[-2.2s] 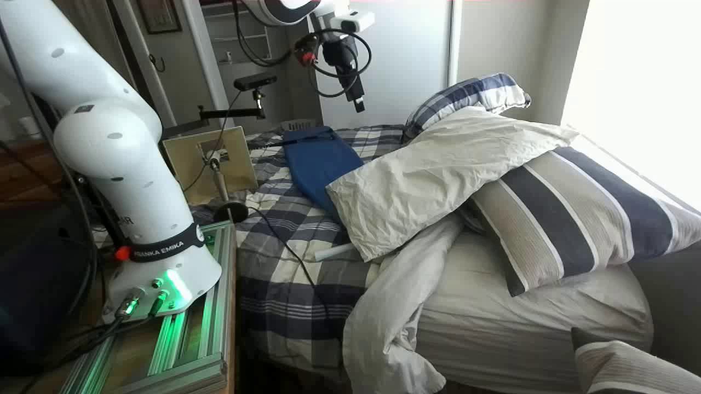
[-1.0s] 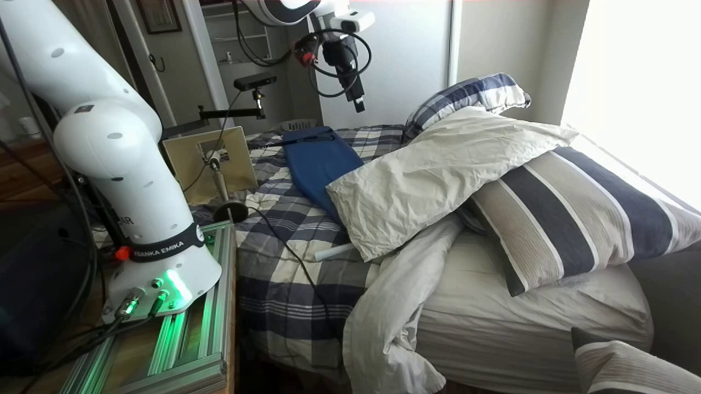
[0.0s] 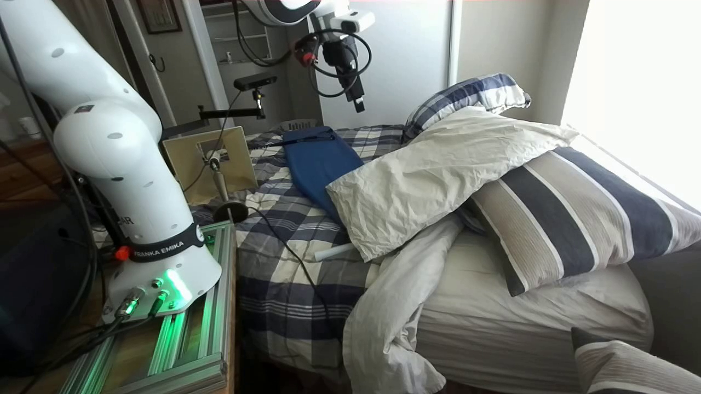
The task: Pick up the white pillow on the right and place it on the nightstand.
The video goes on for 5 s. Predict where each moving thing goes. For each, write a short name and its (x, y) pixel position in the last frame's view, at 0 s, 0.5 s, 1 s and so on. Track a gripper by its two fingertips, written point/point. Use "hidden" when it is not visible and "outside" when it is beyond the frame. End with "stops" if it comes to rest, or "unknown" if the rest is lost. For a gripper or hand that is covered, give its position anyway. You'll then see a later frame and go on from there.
gripper: (361, 111)/(353, 101) (372, 113)/(363, 101) (396, 132)/(384, 123) (433, 156)/(420, 146) (453, 186)/(438, 172) (453, 189)/(438, 174) (457, 190)/(440, 175) (476, 194)/(455, 176) (481, 198)/(458, 180) (465, 198)/(446, 176) (457, 189)/(441, 166)

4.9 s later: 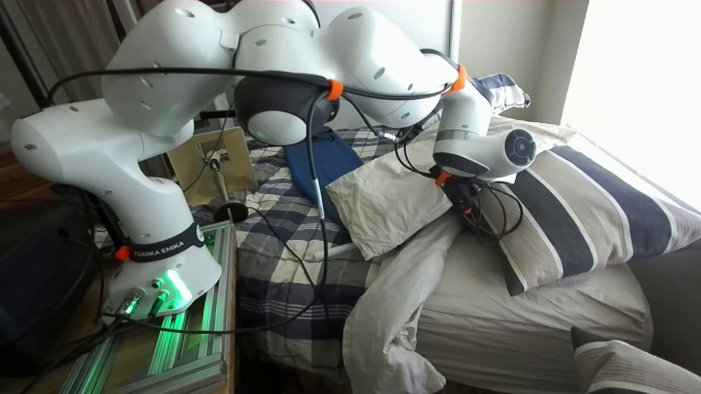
white pillow: (440, 175) (440, 173) (441, 170) (450, 157) (474, 127) (499, 98) (477, 104) (483, 108) (517, 115) (556, 124) (591, 132)
gripper: (458, 190)/(441, 167) (451, 185)/(439, 160) (451, 183)/(446, 169) (449, 163)/(447, 157) (455, 119)/(454, 113) (481, 71)/(480, 64) (458, 79)/(457, 71) (460, 84)/(459, 77) (514, 81)/(514, 73) (585, 66)/(589, 55) (672, 58)/(682, 43)

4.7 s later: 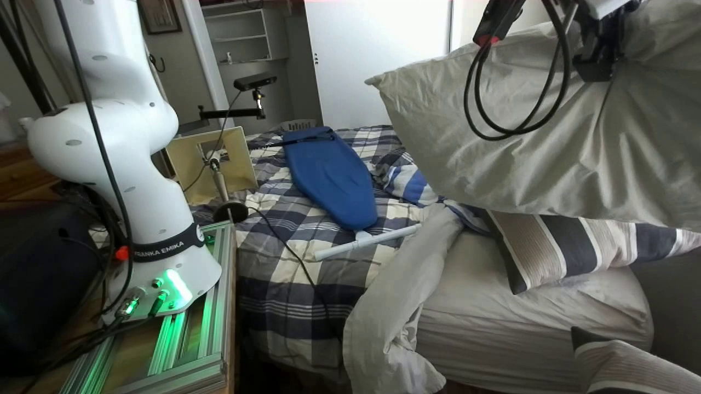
white pillow: (573, 128) (606, 136) (627, 144) (637, 154) (648, 163) (655, 170) hidden hidden hidden hidden hidden
gripper: (620, 63)/(627, 50) outside outside outside outside outside outside stops

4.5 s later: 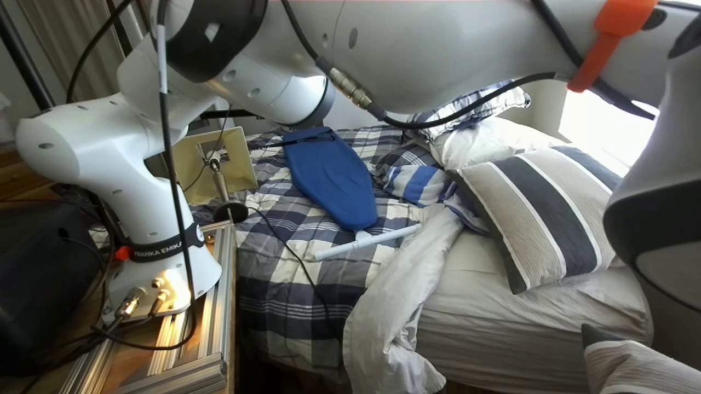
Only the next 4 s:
gripper: outside outside outside outside outside outside outside outside (553, 294)/(568, 264)

